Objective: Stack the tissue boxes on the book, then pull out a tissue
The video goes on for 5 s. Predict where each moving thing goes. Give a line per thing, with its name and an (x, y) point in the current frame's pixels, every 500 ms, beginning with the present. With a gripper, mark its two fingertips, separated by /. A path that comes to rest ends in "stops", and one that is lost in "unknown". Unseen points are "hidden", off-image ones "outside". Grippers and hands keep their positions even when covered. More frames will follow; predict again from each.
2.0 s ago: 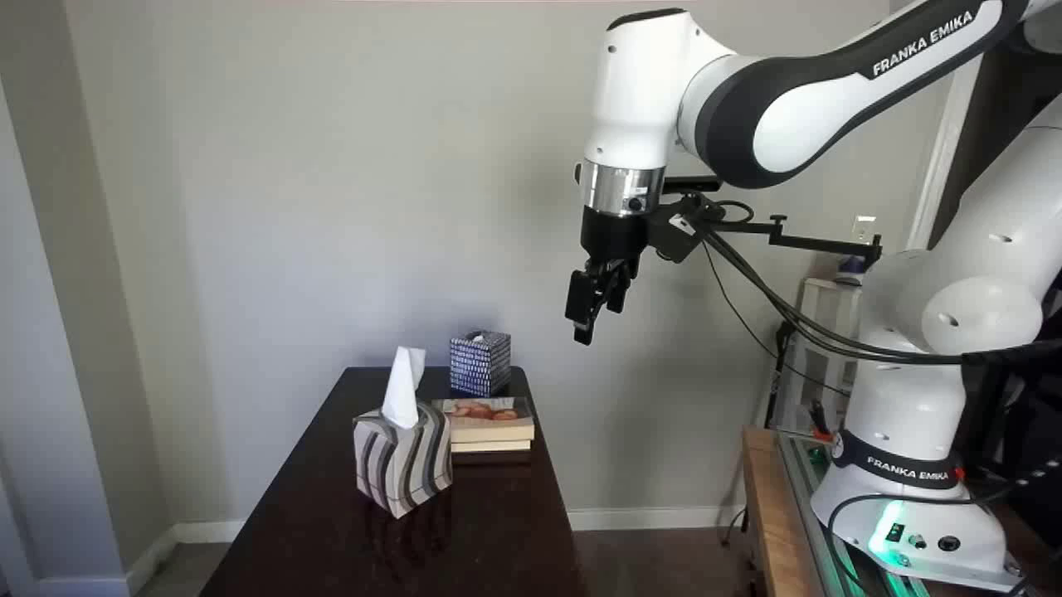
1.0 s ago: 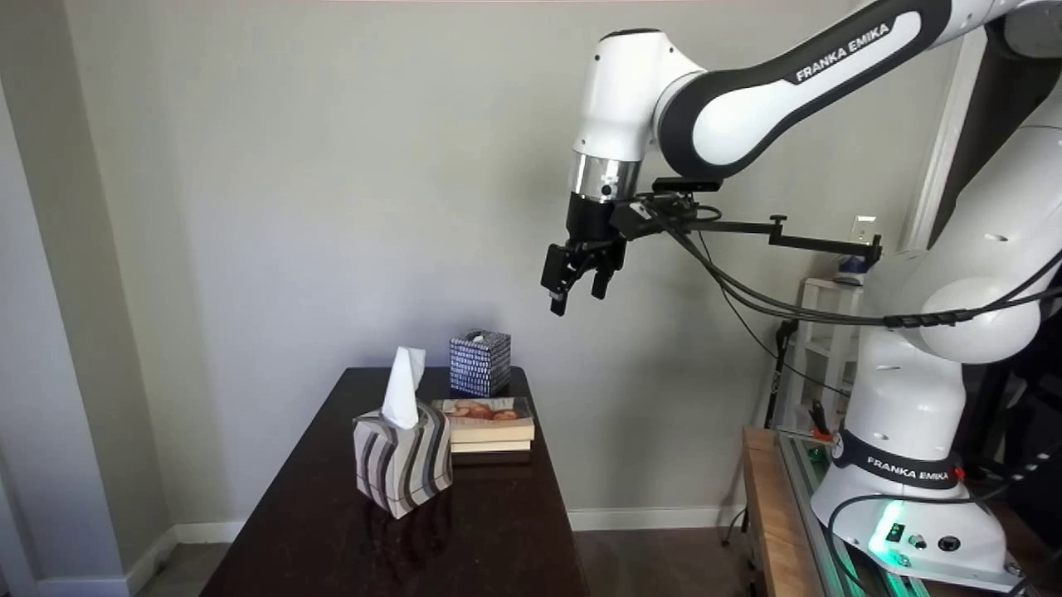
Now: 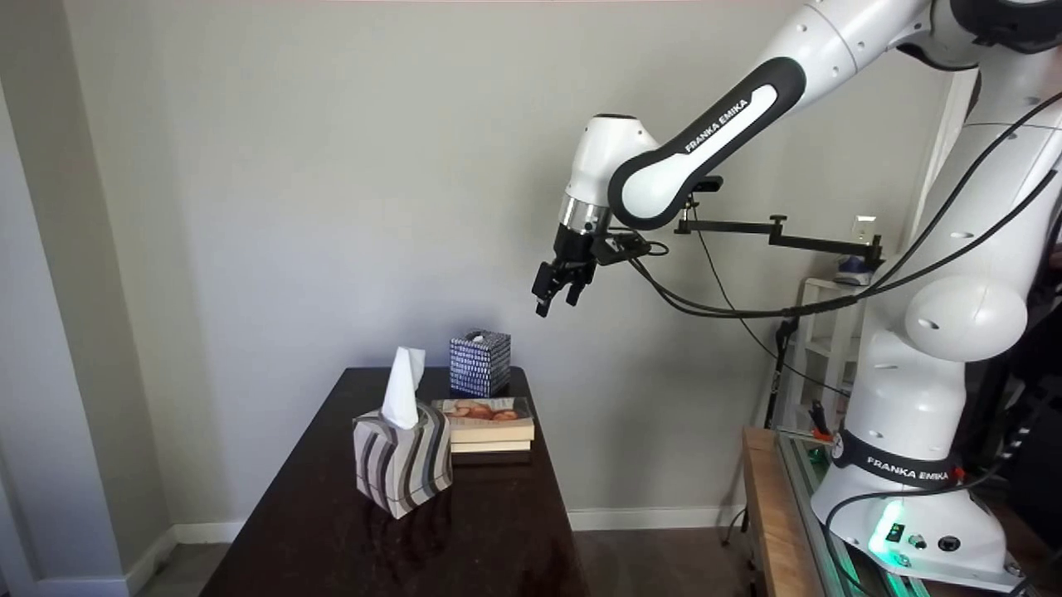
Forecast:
gripper: (569, 304)/(541, 314) (570, 302)/(542, 313) (565, 298)/(537, 306) (549, 301)/(526, 310) (527, 304)/(509, 316) (512, 315)/(494, 327) (494, 324)/(476, 337) (482, 334)/(464, 347) (473, 349)/(464, 355) (473, 334)/(471, 335) (473, 315)/(472, 315)

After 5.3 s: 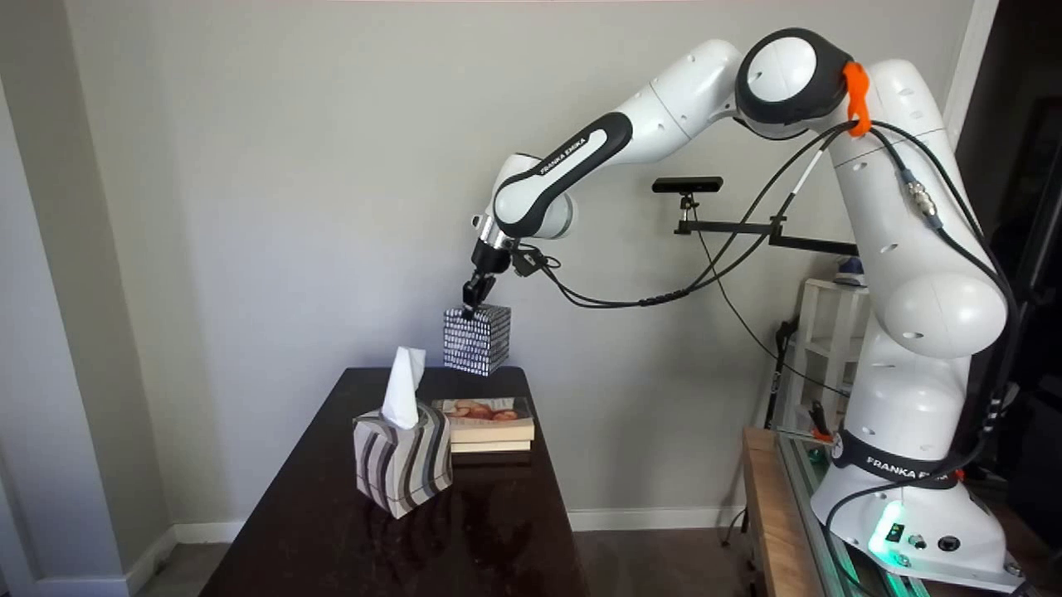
black and white patterned tissue box: (476, 340) (479, 368) (481, 388) stops
gripper: (469, 318)/(468, 318) (468, 341)/(467, 341) (481, 372)/(481, 375) (484, 346)/(485, 358) (499, 325)/(492, 339) (520, 326)/(500, 340) (516, 341)/(484, 357) (506, 363)/(467, 378) (488, 387)/(447, 399) (470, 398)/(429, 409) (453, 409)/(412, 422)

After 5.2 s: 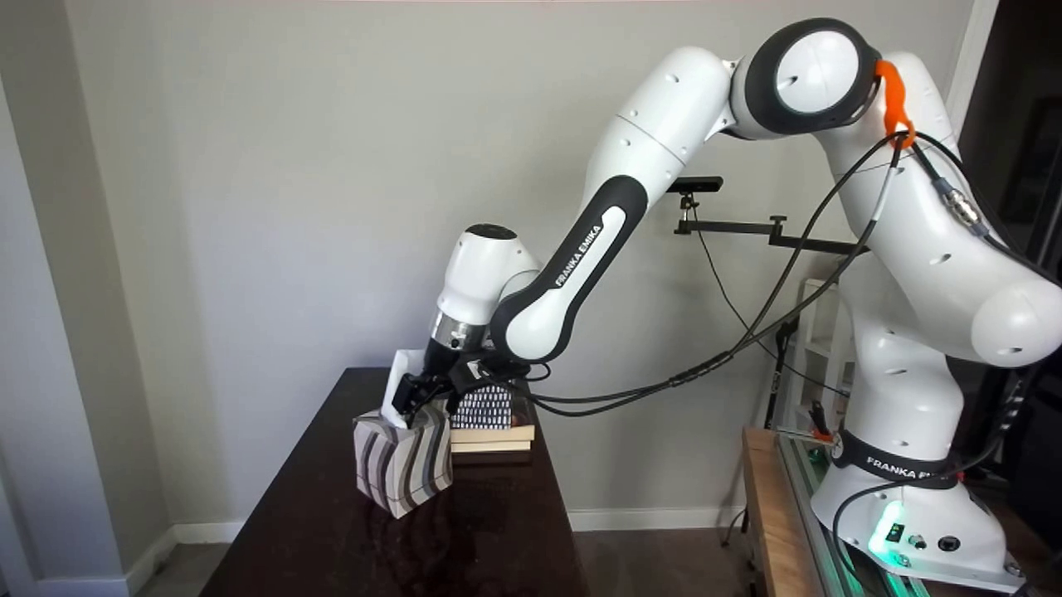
wavy striped tissue box: (403, 458) (399, 458) (394, 465) (402, 426) (412, 381) (422, 335) (443, 328) (464, 324) (483, 320) stops
white tissue: (402, 390) (400, 390) (398, 393) (409, 355) (421, 312) (434, 268) (450, 263) (466, 260) (480, 257) stops
gripper: (448, 411)/(406, 425) (434, 421)/(404, 432) (425, 426)/(413, 431) (424, 407)/(422, 408) (425, 353)/(424, 354) (451, 307)/(450, 307) (472, 281)/(471, 282) (483, 281)/(482, 281) (496, 290)/(495, 290) stops

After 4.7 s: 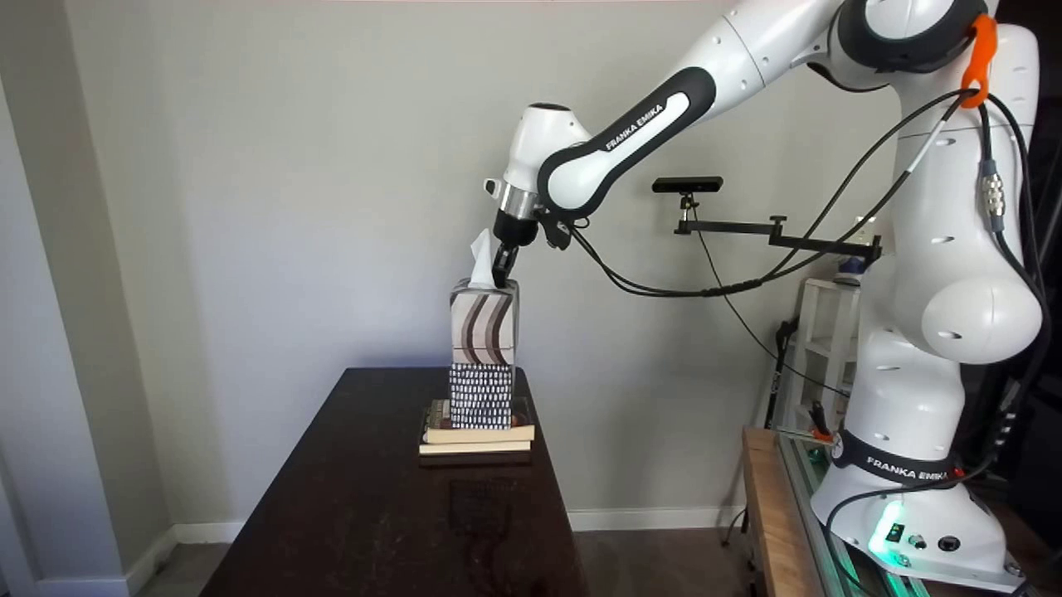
white tissue: (484, 260) (483, 262) (481, 262) (477, 262) (475, 261) (473, 259) (471, 259) (470, 260) stops
gripper: (496, 293)/(496, 293) (494, 295)/(494, 296) (495, 292)/(492, 298) (496, 283)/(488, 297) (495, 282)/(487, 296) (498, 274)/(485, 292) (501, 272)/(483, 286) (501, 268)/(479, 280) (498, 255)/(473, 263) (494, 241)/(467, 243) (488, 244)/(459, 240)

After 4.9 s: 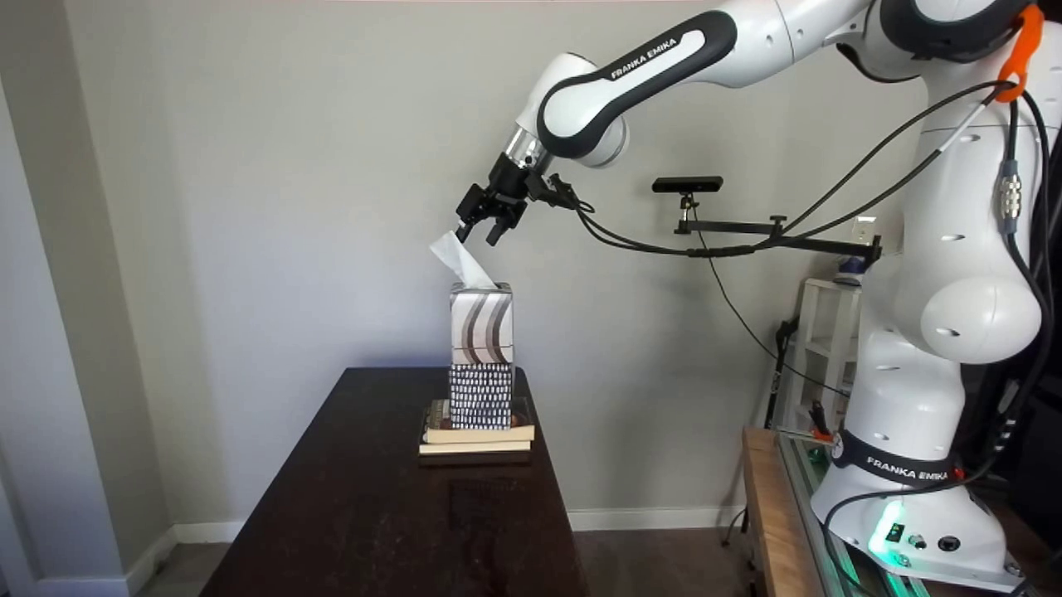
white tissue: (461, 260) (461, 264) (461, 265) (461, 265) (463, 265) (460, 258) (458, 249) (456, 241) (454, 230) (440, 214) (415, 196)
gripper: (489, 243)/(461, 240) (488, 249)/(457, 244) (481, 251)/(448, 244) (472, 253)/(443, 247) (456, 261)/(445, 259) (446, 244)/(446, 244) (445, 227)/(444, 227) (440, 208)/(440, 208) (438, 192)/(438, 192) (429, 155)/(429, 155) (405, 122)/(405, 122)

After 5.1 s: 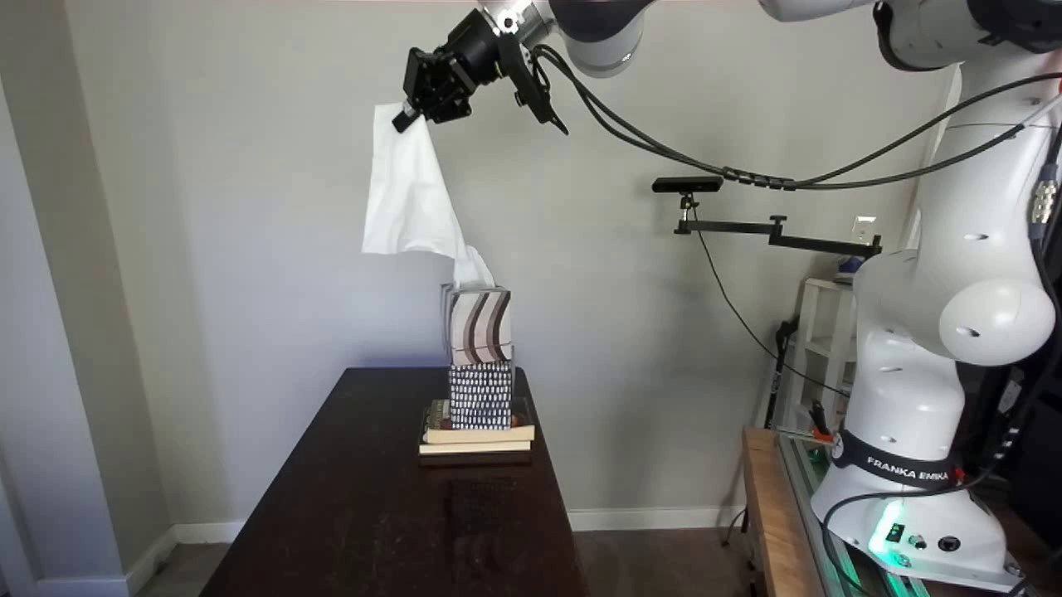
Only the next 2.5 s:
white tissue: (408, 191) (419, 268) (433, 348) (449, 429) (519, 519) (519, 519)
gripper: (399, 128)/(399, 128) (397, 198)/(396, 198) (403, 291)/(403, 291) (423, 338)/(417, 340) (447, 316)/(423, 326) (466, 264)/(430, 272)

